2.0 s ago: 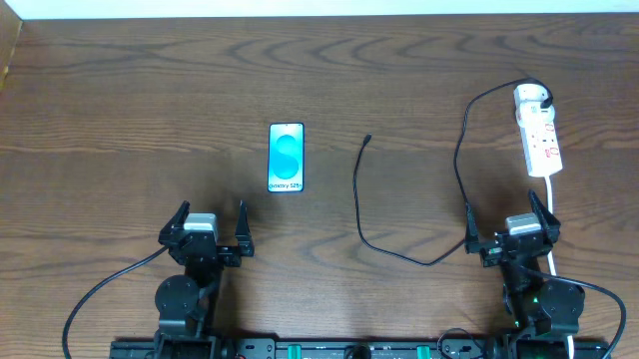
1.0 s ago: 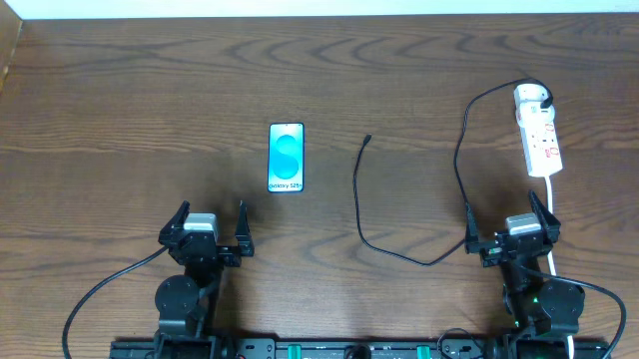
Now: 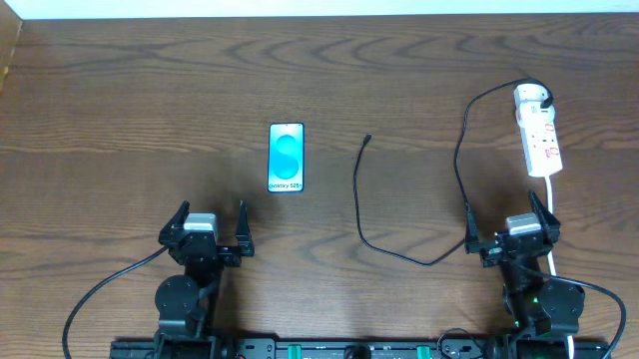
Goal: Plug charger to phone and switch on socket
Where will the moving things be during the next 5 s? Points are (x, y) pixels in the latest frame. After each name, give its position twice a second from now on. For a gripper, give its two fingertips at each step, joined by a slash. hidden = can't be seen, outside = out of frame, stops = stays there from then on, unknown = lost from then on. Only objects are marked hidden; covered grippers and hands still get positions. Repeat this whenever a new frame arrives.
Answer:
robot's left gripper: (188, 202)/(242, 205) (188, 202)/(242, 205) (188, 202)/(242, 205) (189, 201)/(242, 204) (187, 199)/(241, 202) (180, 172)/(238, 177) (187, 124)/(245, 131) (206, 84)/(262, 92) (231, 110)/(281, 117) (240, 123)/(287, 119) (251, 136)/(296, 135)

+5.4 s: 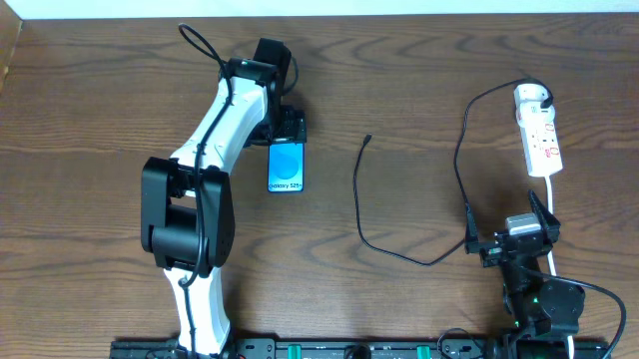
robot's left gripper: (251, 140)/(294, 138) (259, 141)/(303, 139) (263, 146)/(305, 145) (264, 152)/(305, 151) (263, 152)/(305, 151) (263, 153)/(305, 152) (264, 152)/(305, 150) (265, 156)/(306, 154) (270, 159)/(306, 157) (271, 157)/(306, 155) (271, 150)/(308, 147)

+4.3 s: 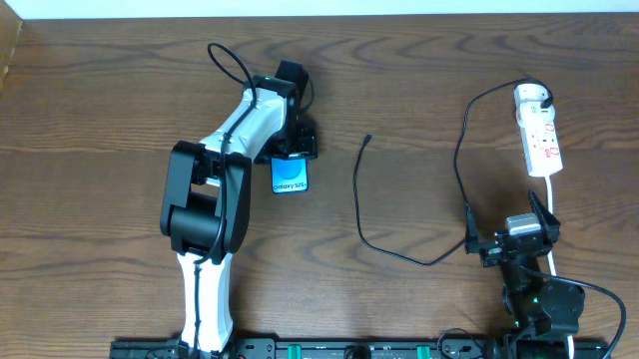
blue-screen Galaxy phone: (289, 159) (288, 154) (288, 151) (288, 152) (288, 153) (289, 158) (291, 161) (292, 160) (289, 152) (294, 138) (299, 129)
robot's left gripper: (271, 159)/(305, 157) (272, 151)/(307, 149) (270, 147)/(310, 144) (270, 143)/(310, 143) (275, 145)/(304, 145) (274, 155)/(303, 155) (279, 156)/(309, 152) (280, 153)/(305, 140) (275, 147)/(295, 127) (283, 141)/(295, 113) (293, 136)/(300, 104)

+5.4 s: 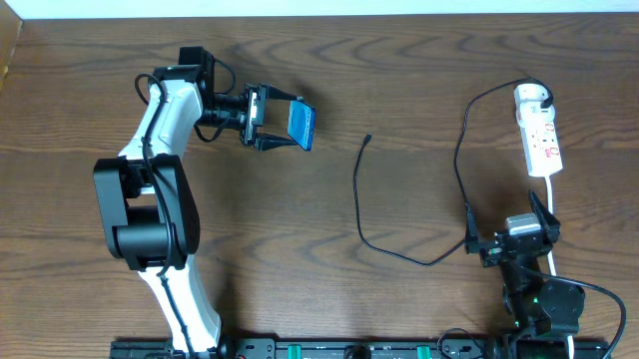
blue-screen Galaxy phone: (302, 125) (301, 126) (281, 143) (271, 155) (273, 158) (276, 158) (294, 149) (297, 145) (303, 140) (310, 139) (315, 140)
robot's left gripper: (295, 135)/(300, 102) (294, 136)/(300, 103) (265, 151)/(279, 123) (252, 157)/(275, 137) (254, 156)/(278, 138) (257, 156)/(282, 138) (276, 149)/(295, 126) (279, 149)/(297, 124) (287, 145)/(302, 119) (293, 146)/(307, 118) (303, 146)/(317, 119)
robot's right gripper: (469, 206)/(526, 192) (469, 206)/(526, 192) (469, 206)/(526, 192) (469, 206)/(526, 192) (469, 206)/(526, 192) (470, 204)/(528, 191) (463, 201)/(521, 184) (444, 162)/(491, 137) (399, 128)/(427, 112) (358, 128)/(380, 125) (330, 143)/(351, 146)

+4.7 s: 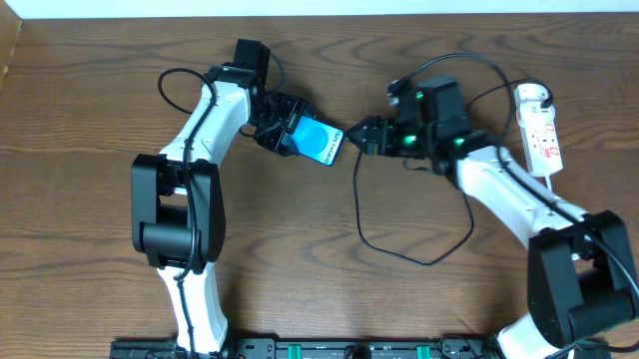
blue-screen Galaxy phone: (312, 139) (318, 141) (321, 141) (325, 144) (336, 132) (360, 92) (370, 59) (356, 60) (354, 60) (351, 58) (349, 55)
robot's left gripper: (297, 146)/(310, 118) (307, 147)/(322, 120) (311, 148)/(326, 121) (312, 148)/(326, 121) (314, 146)/(328, 120) (327, 90)/(337, 66) (337, 59)/(342, 33) (342, 58)/(345, 30) (345, 58)/(348, 31) (347, 51)/(349, 24) (347, 47)/(349, 27)
robot's right gripper: (349, 133)/(371, 135) (327, 147)/(346, 150) (324, 142)/(337, 144) (325, 142)/(329, 143) (326, 140)/(327, 140) (367, 88)/(367, 88) (382, 60)/(382, 60) (360, 64)/(360, 64) (358, 65)/(358, 65) (356, 62)/(356, 62) (351, 61)/(351, 61)

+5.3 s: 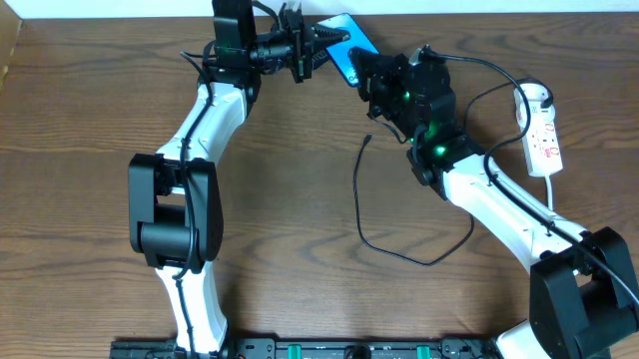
blue-screen Galaxy phone: (350, 49) (348, 52) (316, 64) (309, 71) (296, 69) (296, 69) (297, 70) (297, 70) (297, 70) (295, 60) (294, 46)
robot's left gripper: (348, 40)/(348, 38) (347, 41)/(347, 39) (309, 53)/(309, 51) (306, 58)/(306, 57) (294, 56)/(294, 55) (294, 56)/(294, 55) (293, 57)/(293, 56) (293, 57)/(293, 56) (293, 57)/(293, 56) (294, 48)/(294, 48) (293, 30)/(293, 29)
robot's right gripper: (351, 56)/(351, 56) (350, 58)/(351, 66) (362, 63)/(376, 81) (369, 122)/(398, 134) (357, 132)/(382, 138) (347, 122)/(370, 130) (351, 143)/(364, 151) (353, 144)/(357, 146) (349, 139)/(349, 139) (347, 133)/(347, 133) (340, 132)/(340, 132)

